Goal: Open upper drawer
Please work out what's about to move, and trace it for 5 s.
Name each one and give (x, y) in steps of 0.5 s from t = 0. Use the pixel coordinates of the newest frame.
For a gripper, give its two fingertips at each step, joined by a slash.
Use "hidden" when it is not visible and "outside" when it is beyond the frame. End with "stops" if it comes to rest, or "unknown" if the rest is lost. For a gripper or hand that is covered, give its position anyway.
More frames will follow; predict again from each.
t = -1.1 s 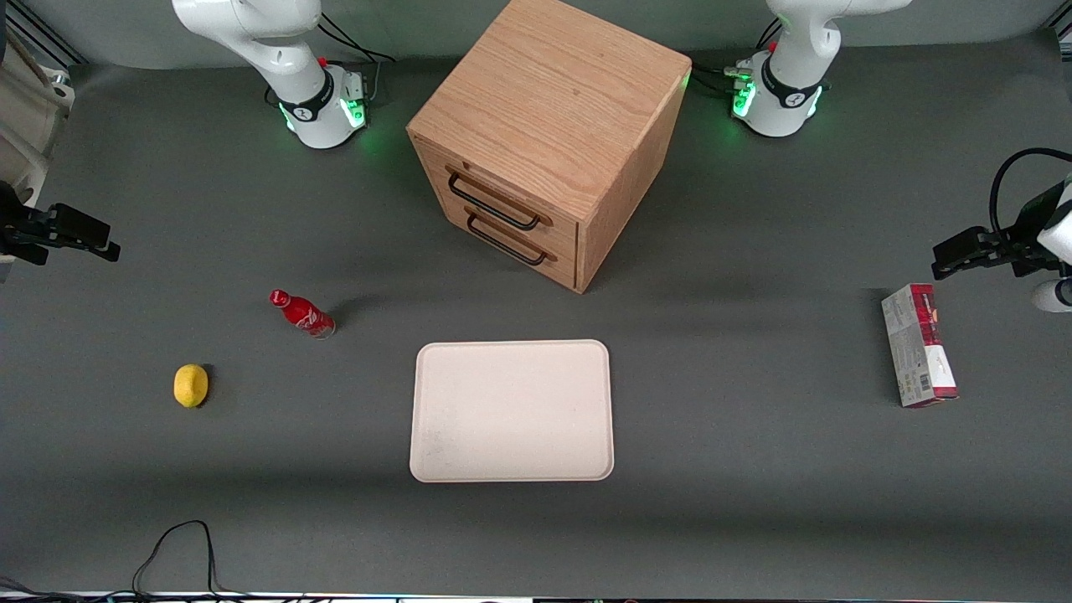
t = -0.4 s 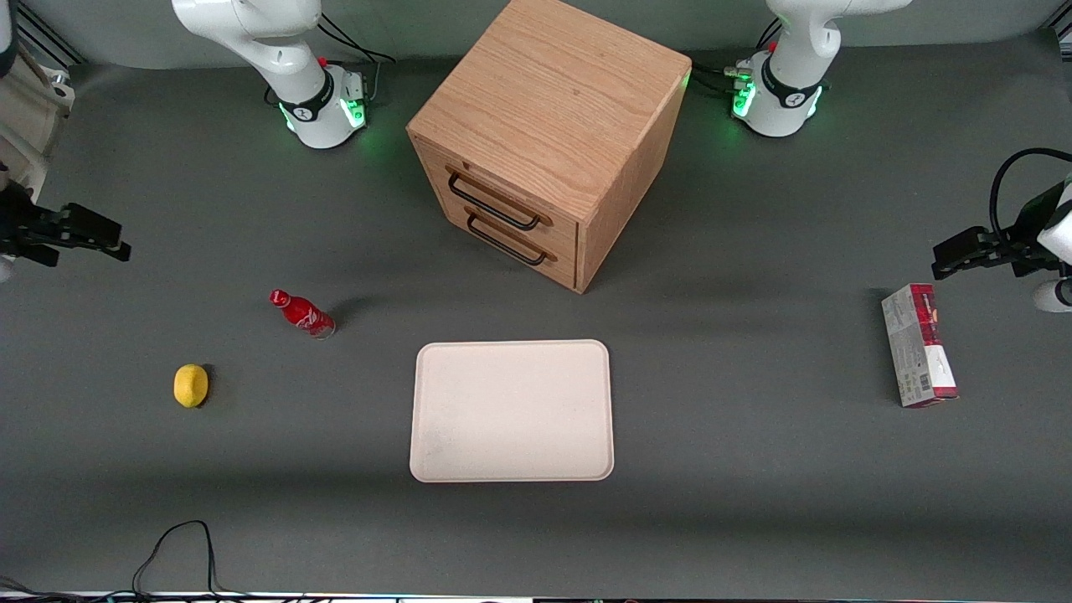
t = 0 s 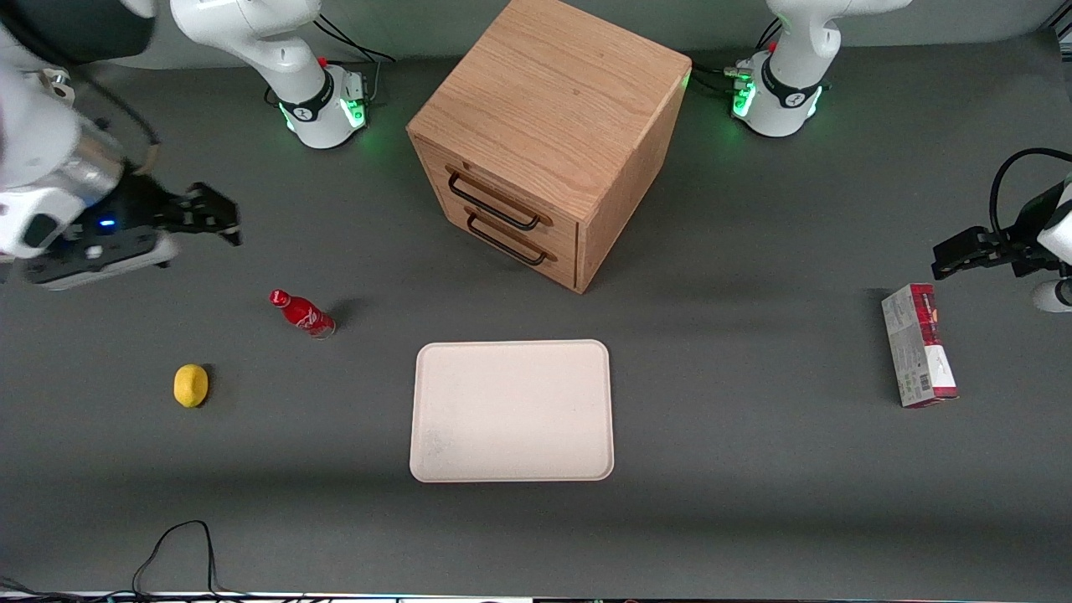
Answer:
wooden upper drawer with black handle: (534, 141) (534, 141) (534, 141) (534, 141) (534, 141) (534, 141) (534, 141) (533, 142) (528, 149) (523, 156) (516, 167)
left gripper: (238, 245)/(238, 231) (386, 179)/(379, 169) (468, 162)/(456, 154) (489, 153)/(474, 144) (496, 167)/(481, 159) (501, 191)/(488, 182) (501, 199)/(489, 191) (493, 206)/(490, 199) (488, 214)/(484, 207) (482, 222)/(479, 216) (474, 235)/(470, 228)

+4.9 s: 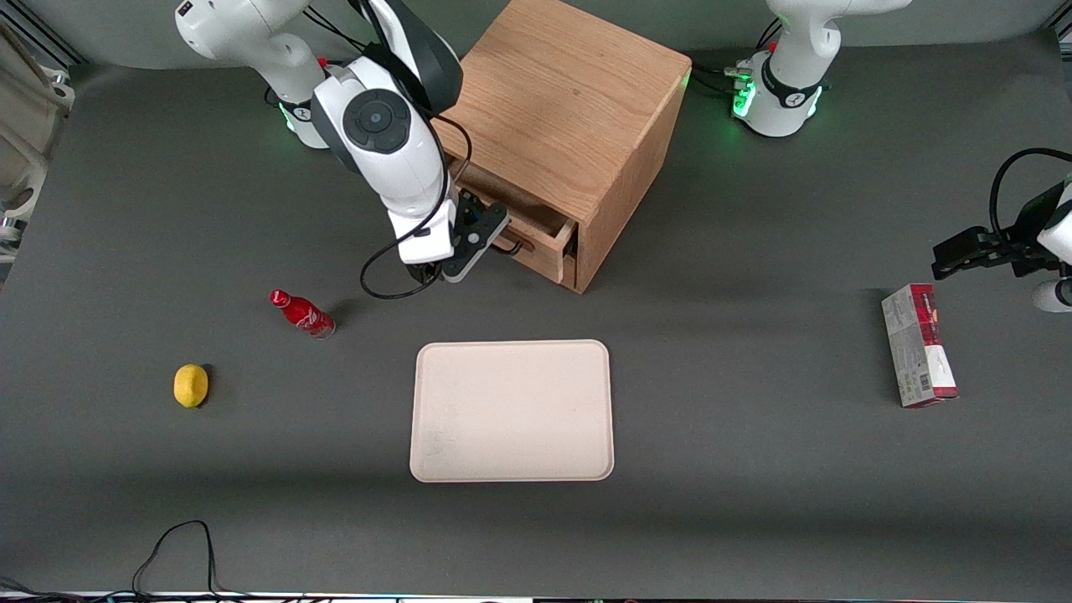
wooden upper drawer with black handle: (519, 162) (502, 189) (490, 205) (473, 230) (460, 250) stops
left gripper: (477, 230)/(474, 223) (454, 263)/(451, 256) (442, 281)/(438, 274) (422, 308)/(419, 301) (405, 330)/(402, 323) (402, 327)/(389, 317) (358, 309)/(348, 298) (234, 305)/(232, 292) (145, 297)/(146, 284) (121, 285)/(124, 272) (121, 281)/(124, 268)

